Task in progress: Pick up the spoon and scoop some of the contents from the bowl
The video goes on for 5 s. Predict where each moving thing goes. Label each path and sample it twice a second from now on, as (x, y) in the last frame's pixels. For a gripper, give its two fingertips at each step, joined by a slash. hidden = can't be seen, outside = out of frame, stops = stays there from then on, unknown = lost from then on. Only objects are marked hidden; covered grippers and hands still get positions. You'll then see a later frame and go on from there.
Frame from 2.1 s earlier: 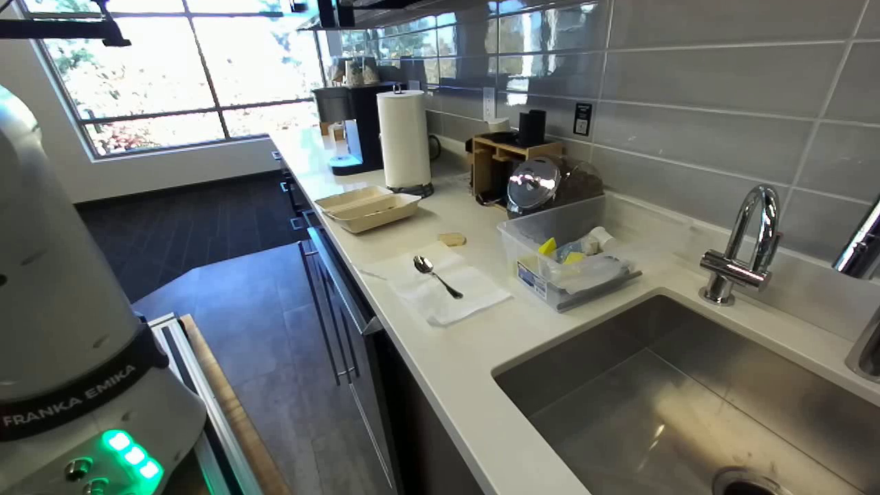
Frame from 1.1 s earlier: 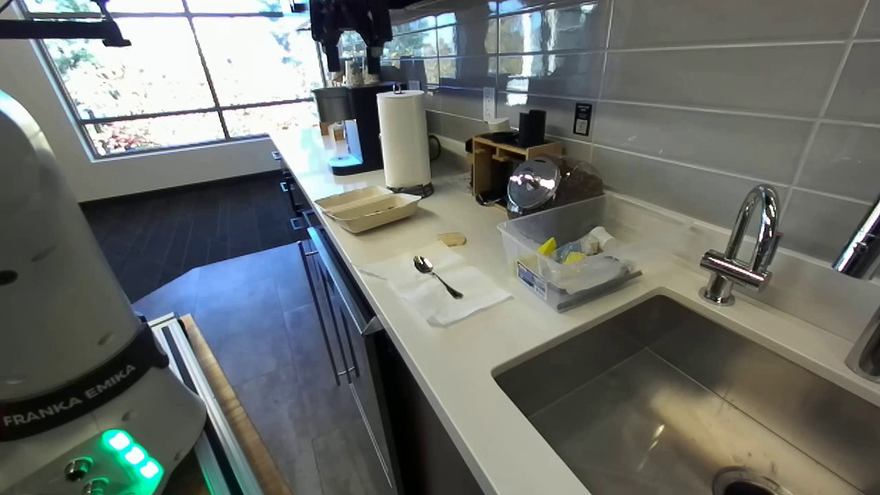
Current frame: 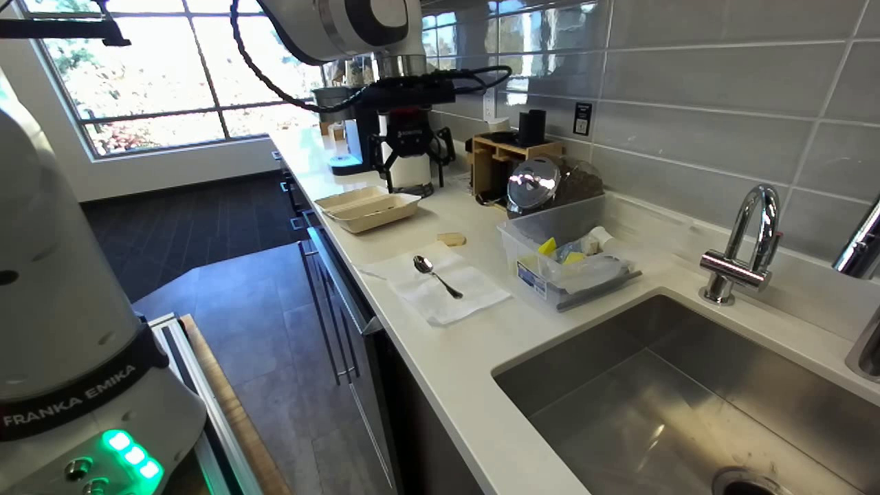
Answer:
metal spoon: (436, 276) (436, 276) (436, 276) (436, 276) (436, 276) (436, 276) (436, 276) (435, 274) (434, 267) (432, 261) (412, 241)
gripper: (441, 186)/(395, 192) (441, 180)/(395, 187) (440, 206)/(396, 212) (434, 239)/(394, 245) (441, 255)/(403, 261) (446, 262)/(410, 269) (447, 269)/(418, 277) (444, 273)/(429, 277) (439, 278)/(431, 281) (437, 272)/(434, 273) (416, 241)/(412, 241)

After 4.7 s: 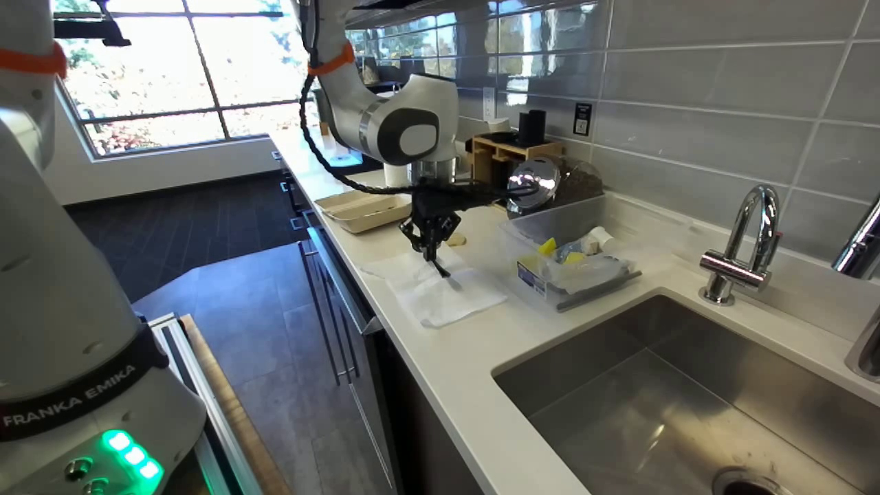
metal spoon: (432, 258) (395, 226) (369, 202) (373, 198) (376, 190) (379, 190) (382, 190) (384, 191) (386, 192) (392, 196) (398, 198)
gripper: (432, 259)/(429, 259) (395, 228)/(392, 228) (374, 209)/(371, 209) (379, 205)/(376, 206) (374, 186)/(372, 187) (374, 180)/(372, 182) (383, 191)/(381, 192) (384, 191)/(381, 192) (384, 192)/(382, 194) (391, 196)/(389, 198) (403, 196)/(401, 198)

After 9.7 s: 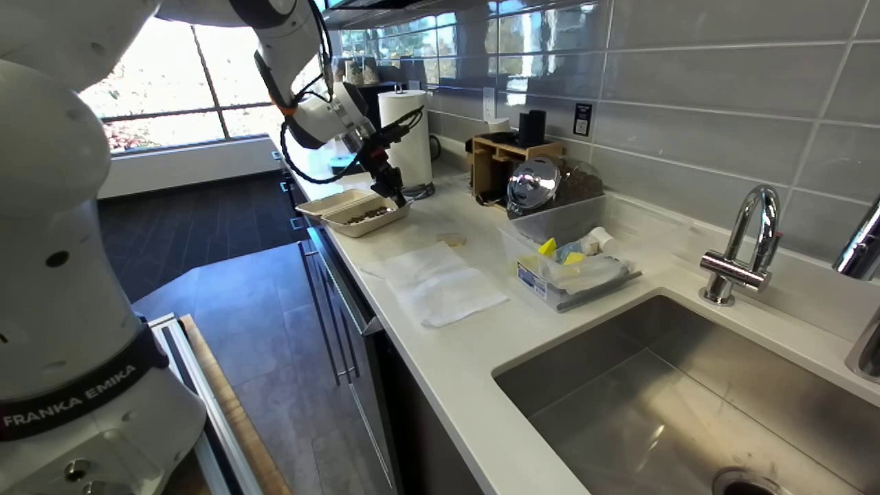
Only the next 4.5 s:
metal spoon: (401, 203) (387, 198) (389, 193) (398, 205) (421, 231) (427, 247) (433, 263) (437, 276) stops
gripper: (405, 203)/(404, 205) (389, 200)/(387, 201) (390, 194)/(388, 195) (402, 203)/(399, 204) (422, 228)/(418, 229) (435, 251)/(432, 252) (440, 263)/(436, 264) (437, 274)/(433, 275) (443, 261)/(422, 267) (446, 232)/(404, 233)

